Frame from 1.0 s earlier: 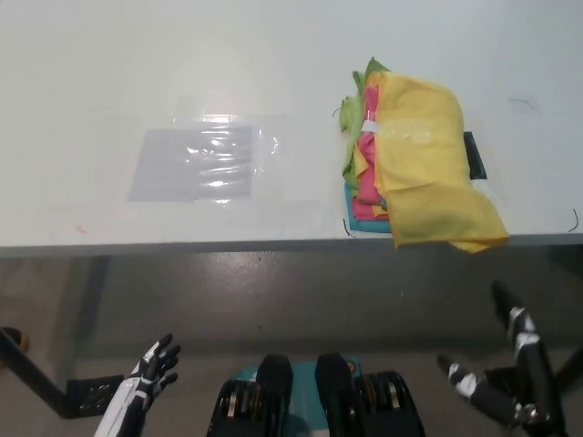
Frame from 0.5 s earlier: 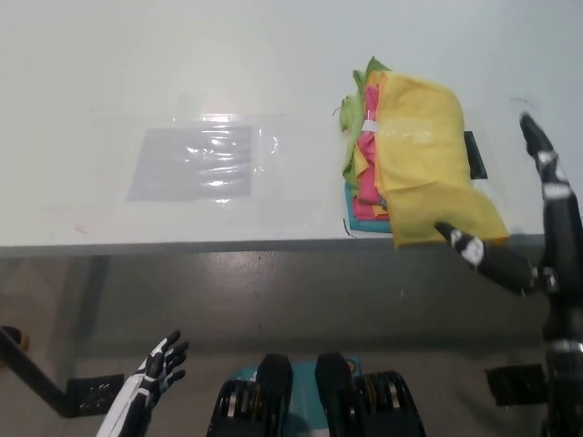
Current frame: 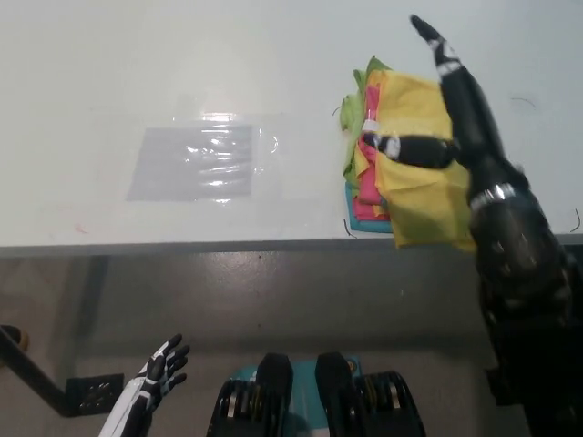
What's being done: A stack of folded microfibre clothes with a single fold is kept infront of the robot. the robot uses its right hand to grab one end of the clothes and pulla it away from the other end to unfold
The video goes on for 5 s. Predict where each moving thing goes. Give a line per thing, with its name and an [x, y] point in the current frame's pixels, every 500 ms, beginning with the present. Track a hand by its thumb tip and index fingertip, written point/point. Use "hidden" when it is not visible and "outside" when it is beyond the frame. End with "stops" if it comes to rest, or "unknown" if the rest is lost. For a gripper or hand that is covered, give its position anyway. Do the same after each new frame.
stack of colourful microfibre cloths: [416, 158] [416, 158] [419, 158] [420, 157] [420, 157] [430, 160] [455, 168] [462, 170] stops
left robot hand: [160, 357]/[180, 335] [163, 356]/[180, 334] [168, 346]/[182, 322] [185, 330]/[189, 310] [183, 334]/[188, 313] [178, 349]/[185, 327] [169, 359]/[174, 335] [164, 361]/[166, 337] [165, 362]/[165, 338] [161, 359]/[166, 335] [148, 342]/[169, 321]
right robot hand: [363, 137]/[413, 16] [358, 148]/[392, 55] [366, 166]/[400, 92] [374, 163]/[408, 101] [410, 144]/[429, 99] [450, 151]/[466, 102] [515, 171]/[535, 131] [552, 154]/[574, 107] outside [520, 221]/[553, 154] [375, 388]/[432, 281]

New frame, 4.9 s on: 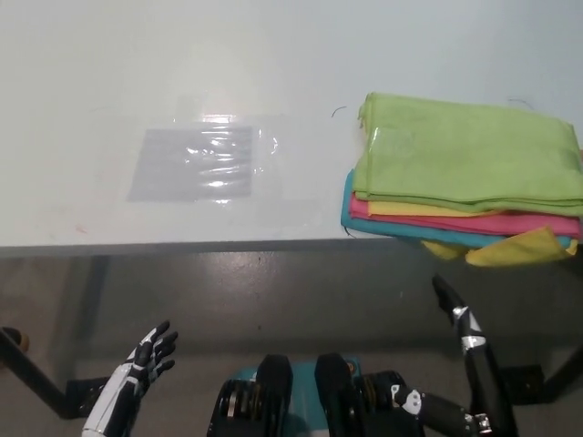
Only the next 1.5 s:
left robot hand: [148, 343]/[169, 322] [152, 338]/[173, 316] [156, 332]/[175, 310] [159, 330]/[176, 308]
right robot hand: [375, 387]/[435, 277] [374, 394]/[418, 296] [371, 400]/[404, 308] [369, 401]/[399, 310]

